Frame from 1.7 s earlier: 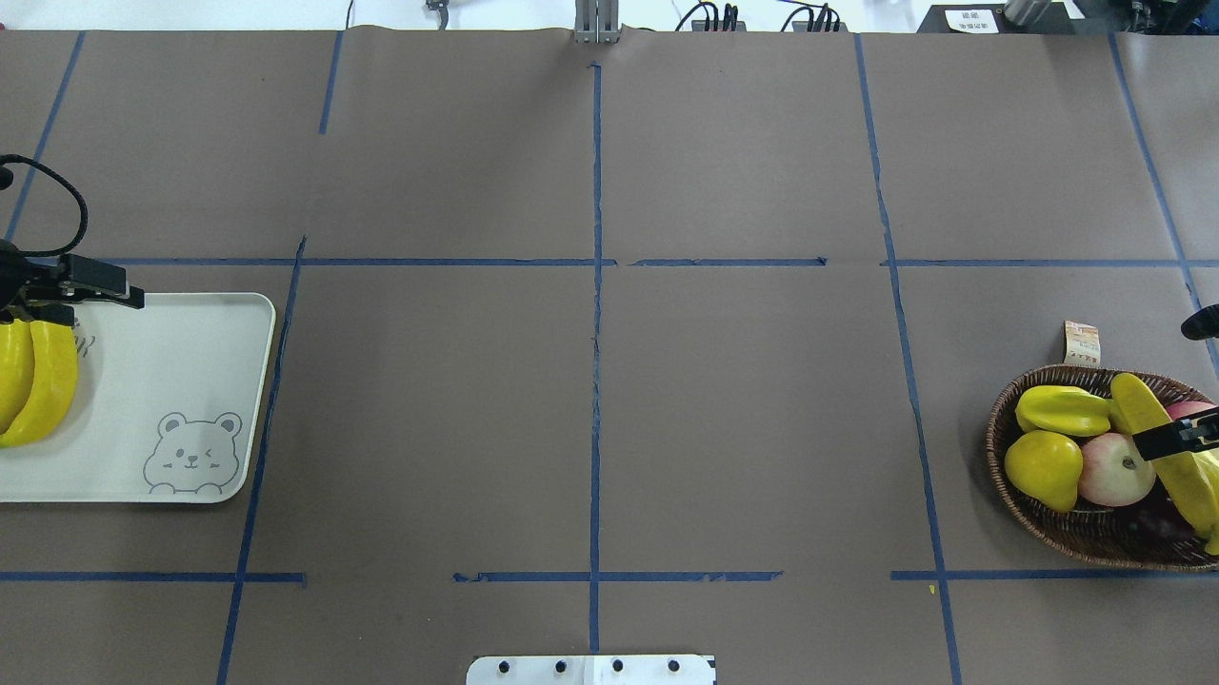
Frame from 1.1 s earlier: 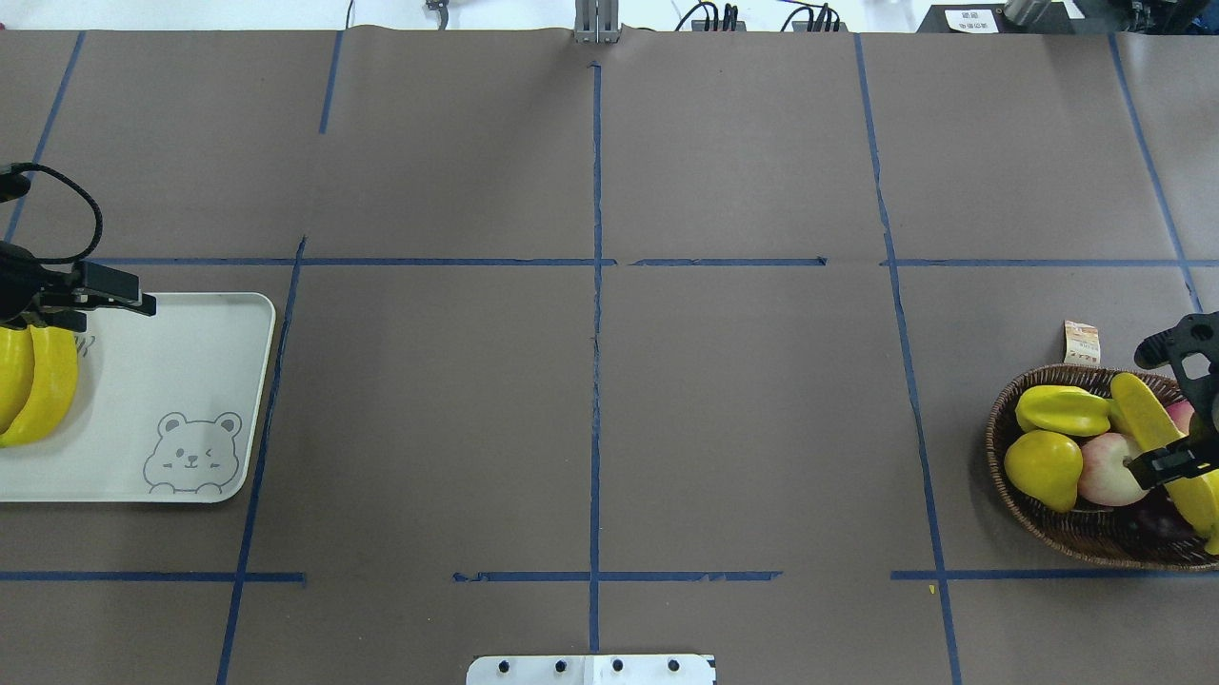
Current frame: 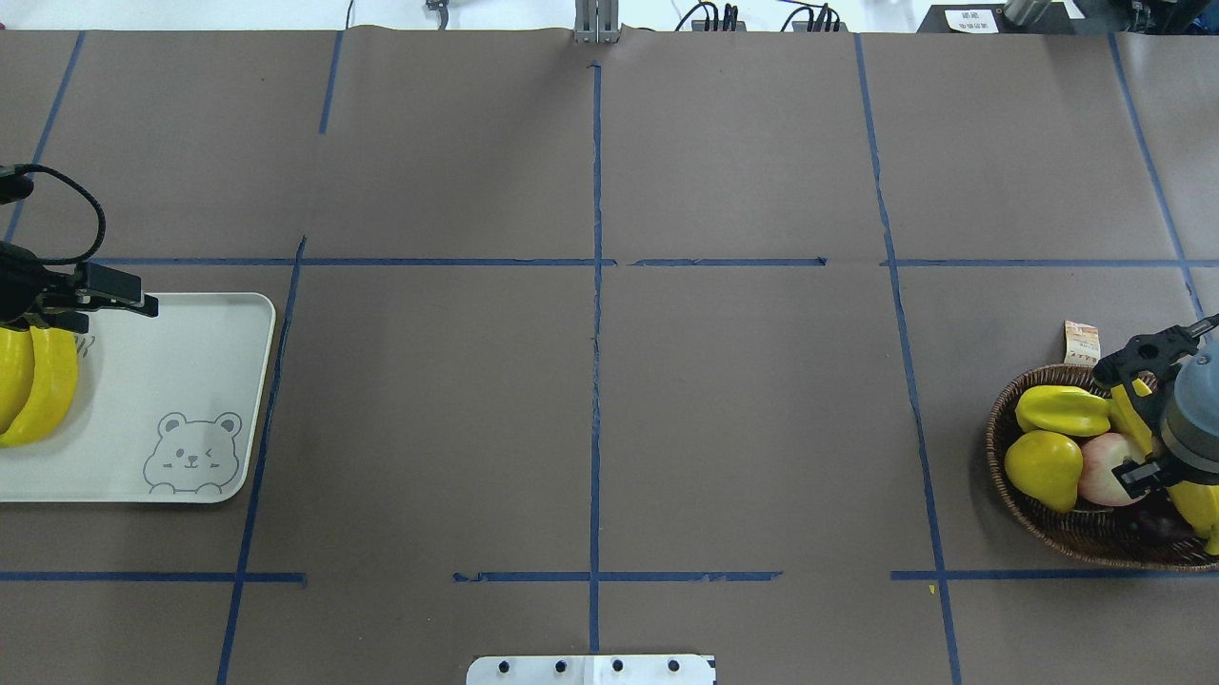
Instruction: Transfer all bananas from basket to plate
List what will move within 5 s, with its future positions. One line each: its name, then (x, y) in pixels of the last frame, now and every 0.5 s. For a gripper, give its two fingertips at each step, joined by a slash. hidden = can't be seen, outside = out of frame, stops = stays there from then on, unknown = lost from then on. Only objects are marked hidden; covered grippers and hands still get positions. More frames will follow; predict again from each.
darker yellow banana: (1164, 447) (1164, 447) (1164, 447) (1165, 434) (1165, 414) (1133, 372) (997, 364) (854, 358) (712, 353) (663, 364) (632, 373)
robot's left gripper: (88, 325)/(154, 310) (88, 325)/(154, 310) (89, 325)/(154, 310) (88, 325)/(154, 310) (92, 324)/(157, 309) (133, 317)/(196, 305) (251, 303)/(311, 285) (393, 318)/(454, 297) (508, 331)/(572, 299) (570, 331)/(636, 299) (605, 337)/(671, 306)
robot's right gripper: (1152, 483)/(1212, 459) (1156, 489)/(1209, 466) (1160, 494)/(1206, 473) (1156, 480)/(1194, 463) (1168, 440)/(1209, 425) (1063, 392)/(1104, 384) (904, 334)/(937, 337) (793, 339)/(817, 348) (680, 377)/(701, 387) (621, 398)/(643, 406) (593, 401)/(615, 409)

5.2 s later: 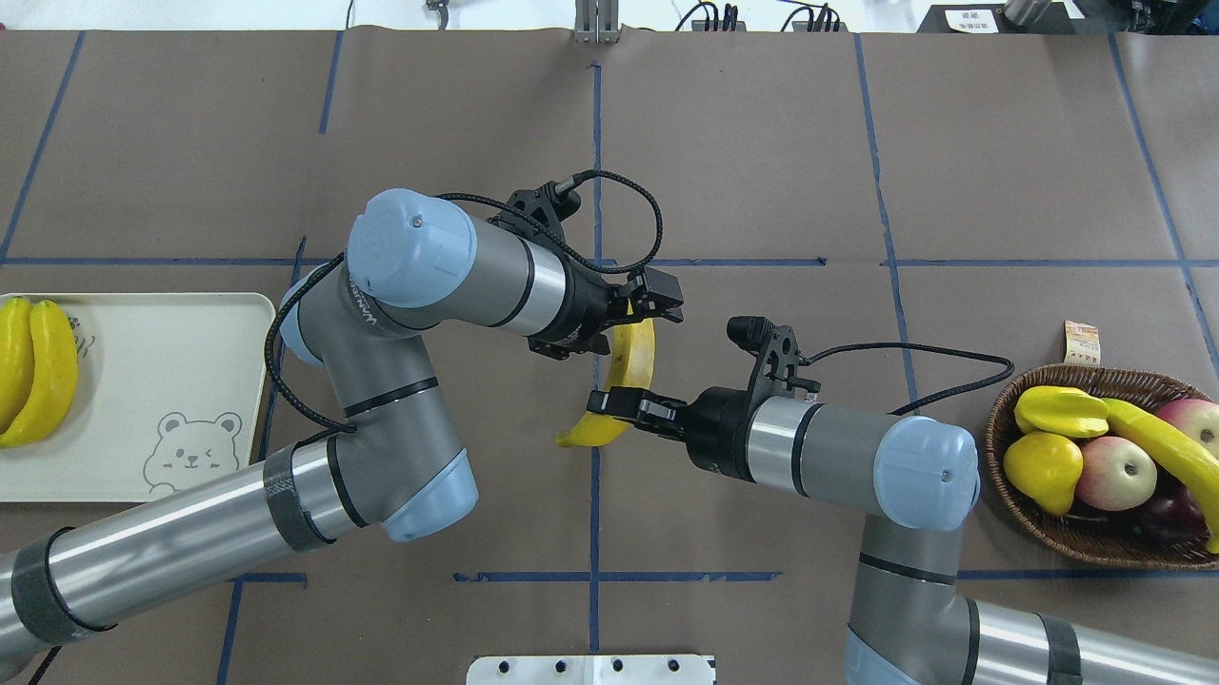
darker yellow banana: (623, 375) (624, 375) (625, 375) (627, 373) (627, 371) (591, 361) (530, 344) (412, 320) (294, 338) (199, 367) (152, 365)
robot's left gripper: (611, 347)/(678, 318) (623, 358)/(682, 332) (631, 353)/(672, 335) (639, 348)/(662, 338) (639, 344)/(663, 334) (621, 336)/(644, 326) (538, 311)/(559, 299) (401, 285)/(421, 271) (298, 304)/(322, 290) (203, 341)/(230, 329) (149, 329)/(170, 312)
robot's right gripper: (591, 400)/(614, 409) (592, 398)/(615, 407) (595, 397)/(617, 406) (596, 397)/(619, 406) (593, 379)/(637, 398) (601, 375)/(656, 398) (626, 363)/(691, 391) (731, 342)/(798, 372) (845, 337)/(924, 351) (1008, 329)/(1091, 329) (1060, 327)/(1143, 325)

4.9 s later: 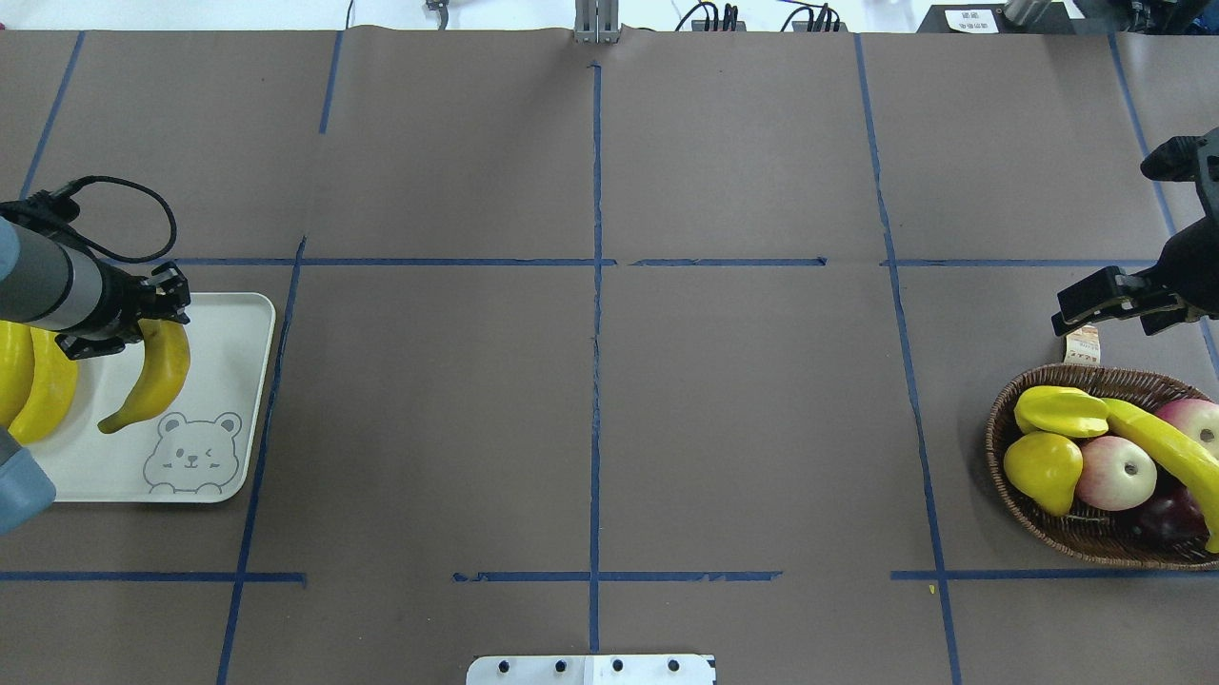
darker yellow banana: (158, 369) (121, 347) (97, 347) (104, 355) stops
robot's left gripper: (154, 332)/(177, 316) (110, 312)/(129, 295) (88, 317)/(108, 299) (63, 334)/(104, 296) (69, 330)/(121, 278) (99, 311)/(170, 270) (185, 342)/(266, 316) (221, 349)/(302, 325) stops
robot's right gripper: (1058, 328)/(1141, 326) (1063, 325)/(1146, 323) (1064, 324)/(1148, 322) (1064, 324)/(1148, 322) (1066, 323)/(1149, 321) (1098, 332)/(1181, 325) (1192, 381)/outside outside (1217, 434)/outside (1217, 450)/outside (1204, 455)/outside

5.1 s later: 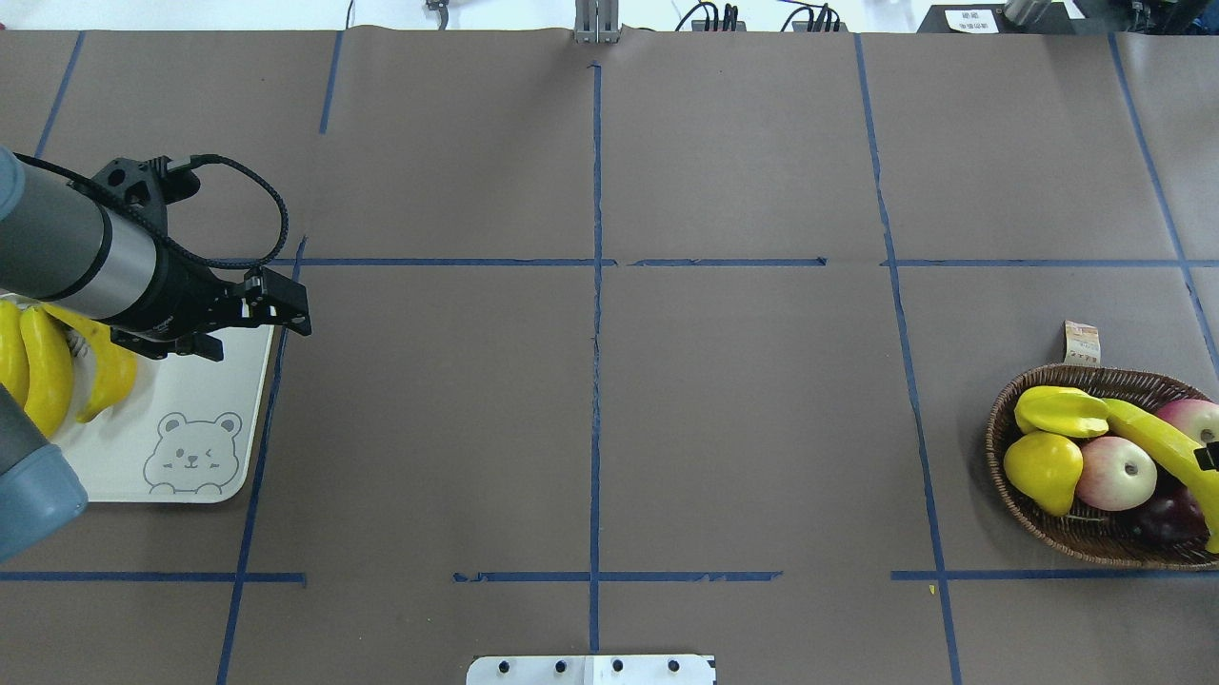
bright yellow banana: (1177, 459) (1177, 459) (1177, 459) (1177, 459) (1177, 459) (1177, 460) (1175, 450) (1140, 397) (1072, 314) (944, 293) (787, 317)
robot's left gripper: (224, 350)/(305, 327) (226, 353)/(307, 330) (227, 355)/(308, 332) (228, 356)/(309, 333) (228, 356)/(309, 334) (227, 357)/(308, 334) (227, 357)/(308, 334) (240, 359)/(320, 336) (306, 363)/(385, 340) (414, 371)/(489, 347) (495, 353)/(564, 325)
robot's right gripper: (1202, 458)/outside (1192, 489)/outside (1199, 498)/outside (1189, 497)/outside (1179, 511)/outside (1178, 510)/(1217, 491) (1185, 489)/(1210, 477) (1178, 443)/(1203, 434) (1063, 349)/(1087, 347) (919, 313)/(941, 316) (764, 348)/(785, 355)

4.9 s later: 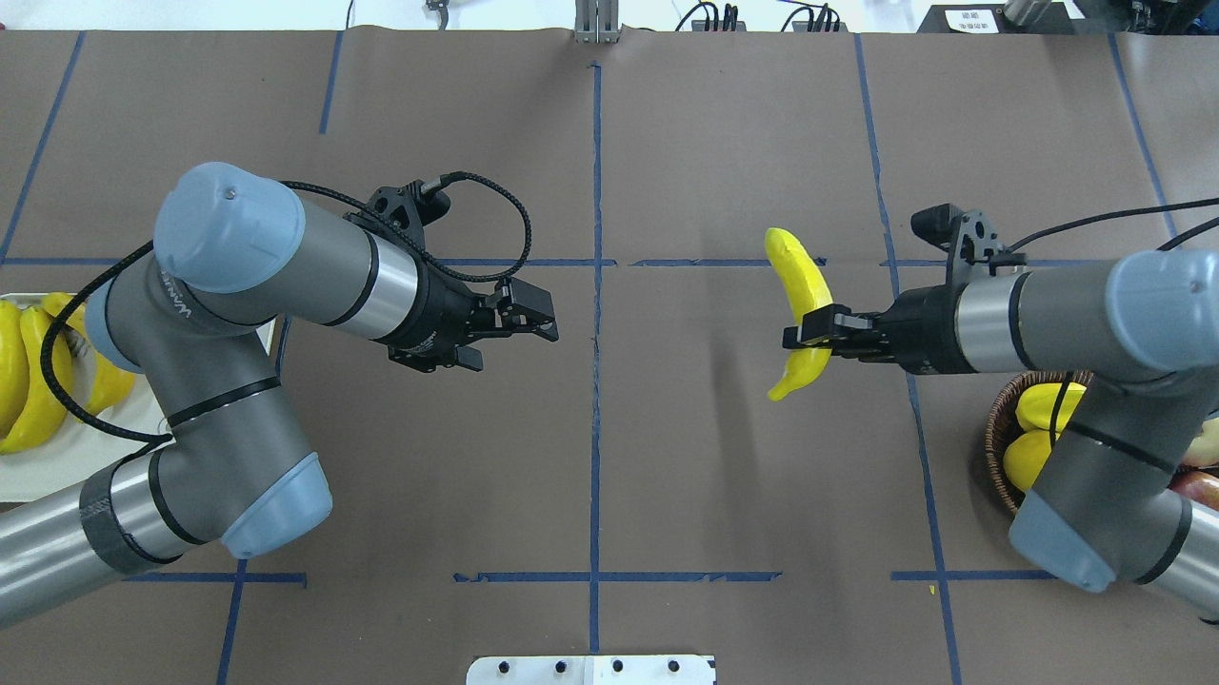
bright yellow banana: (804, 310) (707, 351) (651, 375) (644, 377) (643, 376) (643, 374) (641, 373) (635, 370) (629, 367) (605, 359) (536, 341)
robot's left gripper: (484, 359)/(553, 332) (547, 333)/(612, 296) (579, 337)/(644, 298) (605, 353)/(666, 319) (627, 350)/(674, 320) (632, 349)/(674, 321) (642, 344)/(667, 327) (638, 340)/(662, 324) (632, 340)/(656, 323) (611, 332)/(635, 315) (535, 305)/(556, 288)
robot's right gripper: (786, 339)/(807, 345) (679, 391)/(698, 398) (627, 409)/(647, 415) (617, 408)/(637, 414) (616, 409)/(636, 415) (614, 410)/(634, 416) (614, 409)/(635, 415) (616, 405)/(644, 413) (615, 400)/(666, 416) (624, 390)/(685, 408) (709, 348)/(777, 375)

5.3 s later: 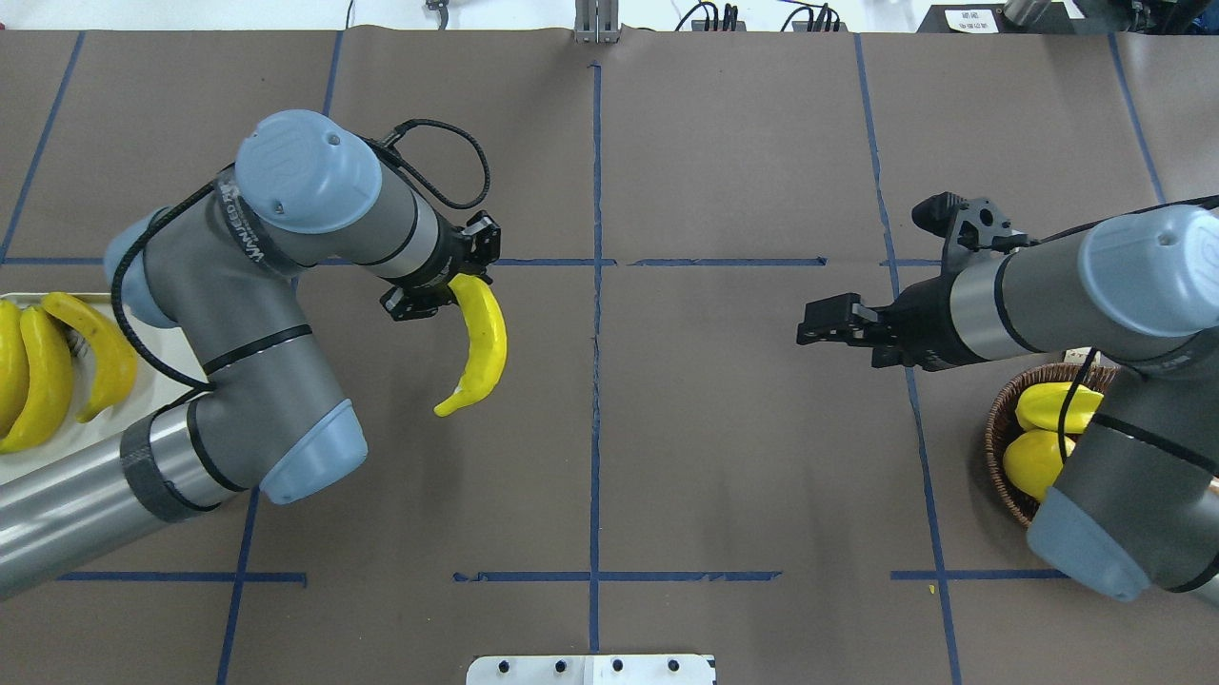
bright yellow banana: (480, 335) (383, 353) (270, 363) (193, 342) (151, 335) (133, 334) stops
robot's left gripper: (462, 300)/(484, 280) (332, 329)/(354, 309) (219, 333)/(240, 312) (164, 306)/(182, 286) (111, 308)/(130, 287) (79, 317)/(121, 272) (43, 299)/(97, 247) outside/(42, 260) outside outside outside
robot's right gripper: (803, 336)/(871, 357) (988, 335)/(1056, 338) (1139, 328)/(1203, 320) (1163, 329)/outside (1164, 327)/outside (1165, 327)/outside (1172, 326)/outside outside outside outside outside

